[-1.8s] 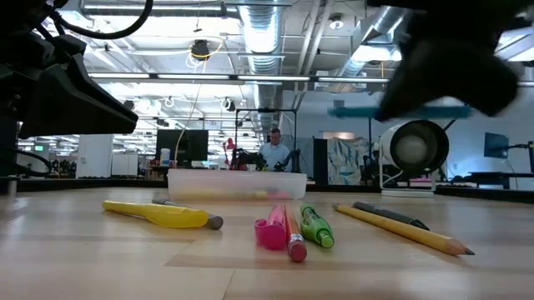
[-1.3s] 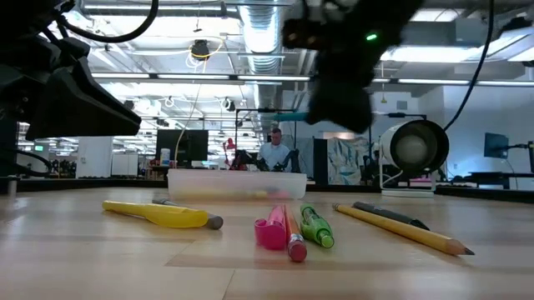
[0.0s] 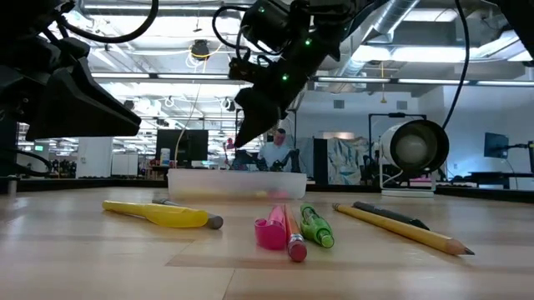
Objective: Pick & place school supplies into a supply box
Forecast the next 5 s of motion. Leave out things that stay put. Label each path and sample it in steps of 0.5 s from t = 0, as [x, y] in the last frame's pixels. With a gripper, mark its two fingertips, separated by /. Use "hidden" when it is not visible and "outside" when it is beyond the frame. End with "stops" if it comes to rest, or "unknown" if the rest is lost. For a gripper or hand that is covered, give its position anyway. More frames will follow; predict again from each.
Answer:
yellow highlighter: [156, 213] [156, 213] [156, 213] [156, 213] [157, 213] [158, 211] [147, 209] [142, 210] [140, 210] [135, 210] [130, 210]
gray pen: [189, 212] [189, 212] [189, 212] [189, 212] [189, 213] [191, 213] [201, 211] stops
robot's left gripper: [139, 123]/[138, 130] [139, 125]/[136, 132] [133, 138]/[128, 147] [145, 140]/[124, 149] [153, 184]/[132, 193] [160, 208]/[143, 216] [144, 222]/[133, 227] [132, 228]/[127, 230] [128, 231]/[121, 233] [112, 240]/[99, 244] [105, 243]/[91, 247]
robot's right gripper: [236, 143]/[239, 141] [236, 131]/[239, 129] [295, 59]/[293, 60] outside outside outside outside outside outside outside outside

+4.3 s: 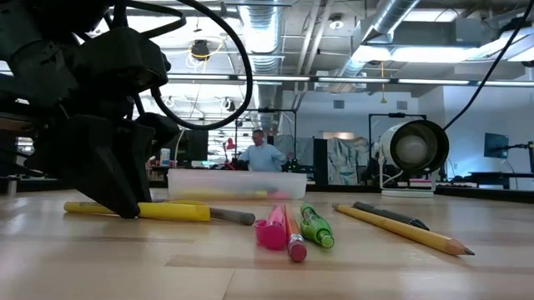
yellow highlighter: [138, 210] [130, 210] [130, 210] [129, 210] [128, 210] [128, 210] [129, 210] [129, 210] [129, 209] [133, 198] [168, 168]
robot's left gripper: [120, 236]/[108, 240] [107, 242]/[94, 247] [100, 244]/[94, 246] [103, 242]/[97, 244] [104, 241]/[93, 245] [106, 240]/[98, 243] [112, 237]/[105, 241] [118, 234]/[111, 238] [121, 231]/[114, 235] [129, 202]/[124, 205] [166, 176]/[162, 180]

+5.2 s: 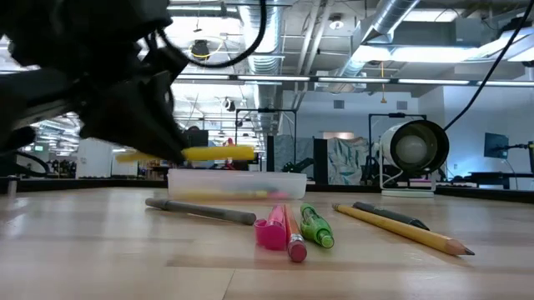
yellow highlighter: [185, 154] [227, 144] [233, 166] [219, 194] stops
black pen: [391, 217] [391, 217] [391, 217] [391, 217] [391, 217] [391, 217] [391, 217] [391, 217] [390, 217] [401, 217] [473, 219]
robot's left gripper: [188, 158]/[185, 161] [233, 145]/[232, 147] [238, 162]/[238, 163] [238, 160]/[239, 164] [241, 136]/[238, 143] [176, 101]/[155, 109] [116, 81]/[85, 90] stops
robot's right gripper: outside outside outside outside [489, 73]/[474, 81] [391, 109]/[391, 115] [358, 178]/[363, 180] [364, 184]/[369, 187] [368, 212]/[373, 213] [394, 231]/[398, 228] [447, 216]/[445, 206]

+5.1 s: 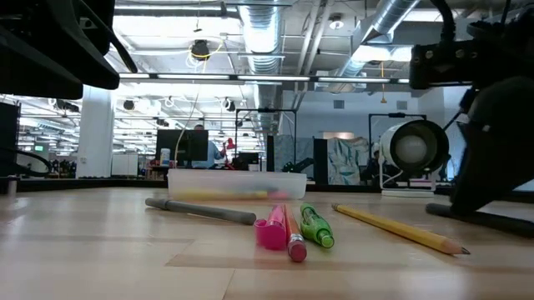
black pen: [487, 219] [492, 218] [487, 217] [482, 217] [483, 217] [482, 217] [480, 217] [479, 217] [472, 216] [459, 213] [441, 202]
robot's right gripper: [459, 215]/[457, 206] [475, 223]/[478, 216] [488, 226]/[480, 217] [486, 223]/[485, 222] [487, 225]/[482, 221] [482, 223]/[480, 222] [480, 224]/[477, 221] [477, 223]/[474, 221] [469, 221]/[467, 219] [447, 216]/[445, 214] [425, 204]/[424, 202]

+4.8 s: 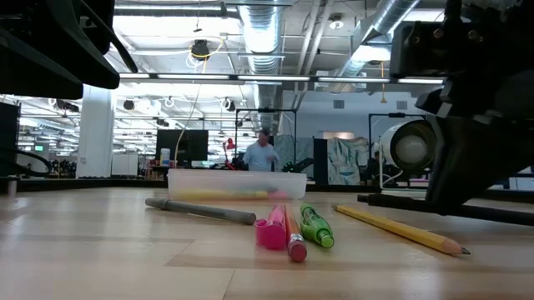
black pen: [452, 209] [424, 191] [367, 146] [291, 122] [259, 135] hidden hidden hidden hidden hidden hidden
robot's left gripper: [116, 81]/[85, 91] [116, 81]/[85, 91] [116, 82]/[85, 91] [107, 92]/[74, 102] [99, 125]/[67, 137] [99, 125]/[68, 137] [101, 125]/[70, 136] [154, 133]/[138, 143] [192, 146]/[177, 154] [209, 152]/[192, 158] [207, 156]/[188, 163]
robot's right gripper: [435, 210]/[434, 208] [405, 189]/[404, 188] [356, 144]/[356, 142] [277, 118]/[278, 117] [248, 132]/[249, 132] [244, 136]/[245, 135] [241, 137]/[244, 134] [252, 108]/[254, 102] [333, 39]/[329, 38] outside outside

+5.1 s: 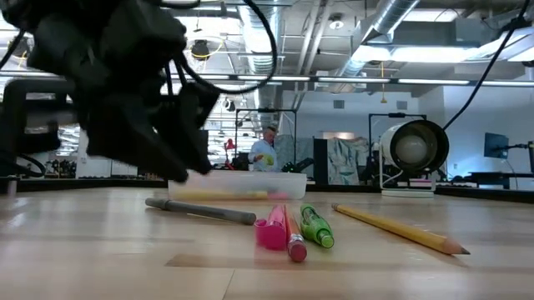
robot's left gripper: [209, 171]/[189, 179] [223, 210]/[206, 218] [201, 227]/[191, 231] [196, 231]/[192, 232] [193, 233]/[188, 235] [190, 236]/[184, 238] [187, 238]/[184, 239] [191, 231]/[190, 233] [198, 220]/[197, 222] [204, 215]/[202, 217] [210, 203]/[209, 205]

